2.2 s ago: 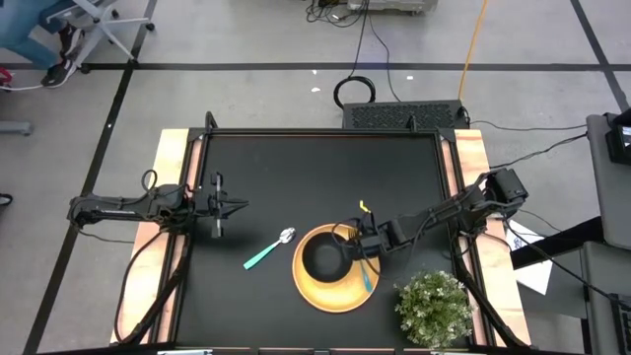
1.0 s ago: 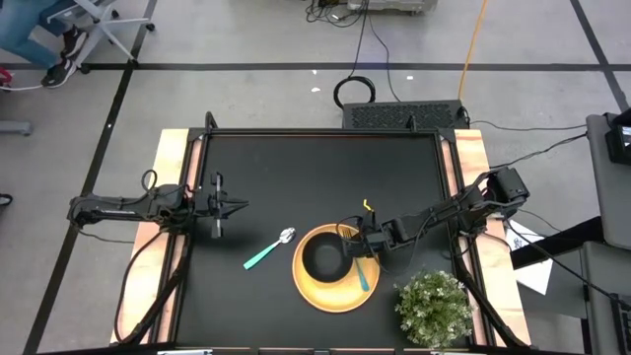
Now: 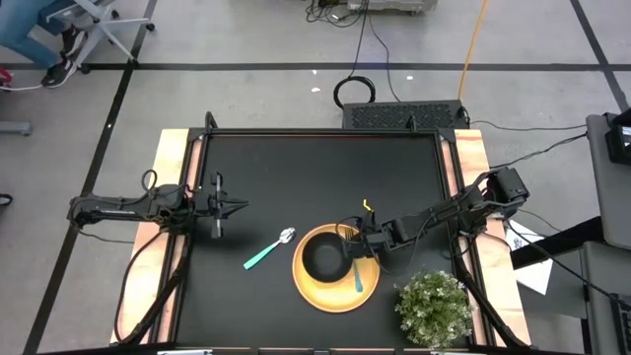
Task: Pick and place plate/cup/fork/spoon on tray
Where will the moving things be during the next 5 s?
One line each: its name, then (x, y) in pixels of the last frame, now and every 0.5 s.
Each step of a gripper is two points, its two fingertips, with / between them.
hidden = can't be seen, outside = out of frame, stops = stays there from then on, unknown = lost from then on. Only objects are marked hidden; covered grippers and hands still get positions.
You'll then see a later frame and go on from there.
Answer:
left gripper: (248, 202)/(248, 204) (248, 202)/(248, 204) (248, 202)/(248, 204) (248, 202)/(248, 204) (248, 202)/(248, 204) (248, 202)/(248, 204) (248, 202)/(248, 204) (248, 201)/(248, 203) (247, 192)/(247, 194) (243, 179)/(244, 181) (246, 183)/(246, 185)
right gripper: (349, 247)/(355, 253) (348, 245)/(353, 255) (347, 244)/(351, 256) (346, 244)/(350, 256) (347, 243)/(351, 256) (350, 240)/(353, 254) (352, 235)/(356, 249) (360, 223)/(365, 237) (383, 203)/(386, 217) (388, 178)/(391, 182) (398, 177)/(399, 179)

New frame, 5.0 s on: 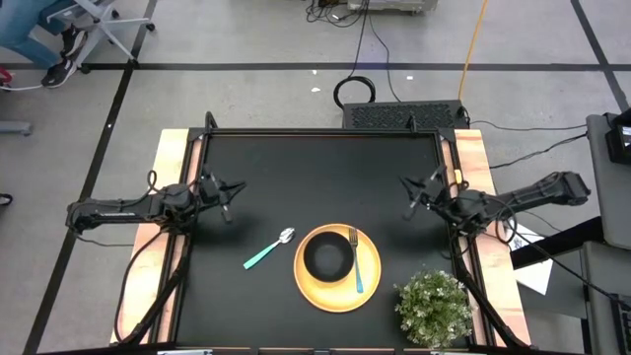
left gripper: (246, 183)/(246, 185) (249, 194)/(249, 196) (252, 197)/(252, 199) (251, 192)/(251, 195) (251, 198)/(251, 202) (252, 198)/(251, 211) (256, 218)/(253, 233) (255, 235)/(246, 248) (258, 240)/(249, 254) (260, 242)/(251, 256) (263, 243)/(254, 257)
right gripper: (398, 177)/(399, 179) (392, 190)/(392, 193) (390, 190)/(390, 192) stops

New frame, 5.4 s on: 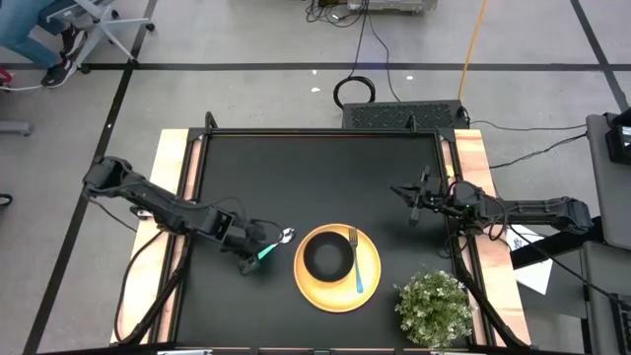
left gripper: (265, 244)/(255, 257) (284, 239)/(281, 252) (282, 244)/(280, 258) (269, 245)/(267, 259) (266, 241)/(265, 254) (267, 240)/(267, 252) (268, 240)/(268, 251) (267, 241)/(267, 250) (266, 242)/(267, 249) (266, 244)/(267, 248) (263, 237)/(264, 241)

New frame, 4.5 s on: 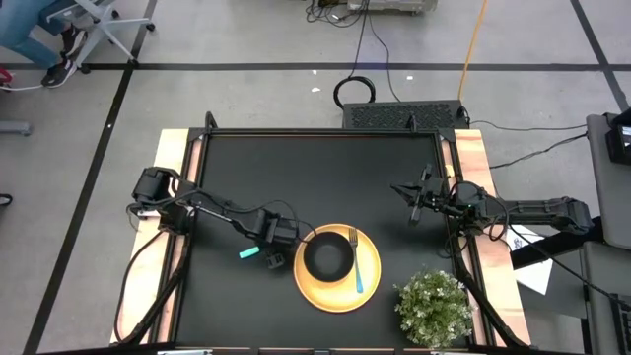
spoon with mint green handle: (269, 245) (265, 238) (265, 232) (277, 233) (281, 238) (294, 235) (305, 232) (306, 235) (306, 237) (304, 241) hidden
left gripper: (266, 244)/(267, 248) (263, 237)/(264, 241) (263, 230)/(264, 234) (275, 231)/(276, 235) (279, 236)/(279, 240) (292, 233)/(292, 237) (302, 230)/(302, 234) (303, 233)/(303, 237) (303, 235)/(303, 239) (302, 239)/(301, 243) (302, 240)/(301, 244)

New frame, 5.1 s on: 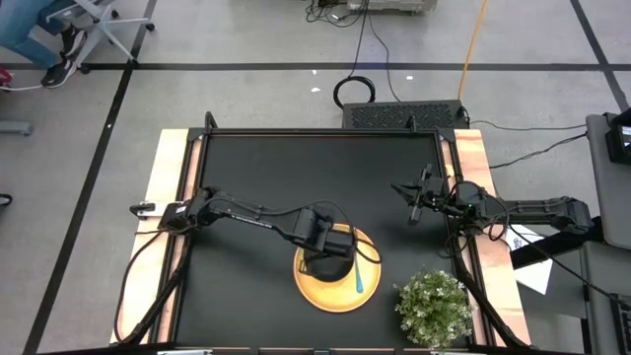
spoon with mint green handle: hidden hidden (296, 248) (290, 233) (279, 208) (283, 206) (312, 217) (329, 217) (328, 217) (318, 216) (311, 220)
left gripper: (302, 240)/(301, 244) (299, 242)/(297, 246) (296, 245)/(294, 249) (289, 231)/(288, 235) (279, 206)/(279, 210) (285, 204)/(286, 208) (314, 214)/(315, 218) (329, 215)/(330, 219) (327, 215)/(328, 219) (317, 214)/(316, 218) (310, 217)/(308, 221)

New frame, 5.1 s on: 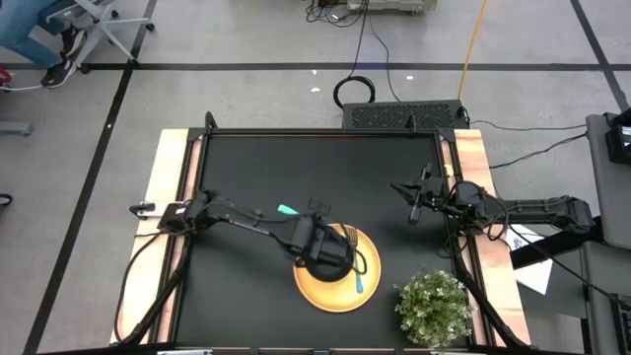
spoon with mint green handle: (310, 221) (312, 227) (311, 232) (309, 231) (310, 237) (313, 237) (314, 236) (318, 237) stops
left gripper: (309, 218)/(307, 222) (312, 224)/(309, 228) (311, 229)/(308, 232) (310, 229)/(306, 231) (311, 235)/(307, 237) (314, 235)/(310, 237) (317, 234)/(313, 236) (320, 235)/(317, 236) stops

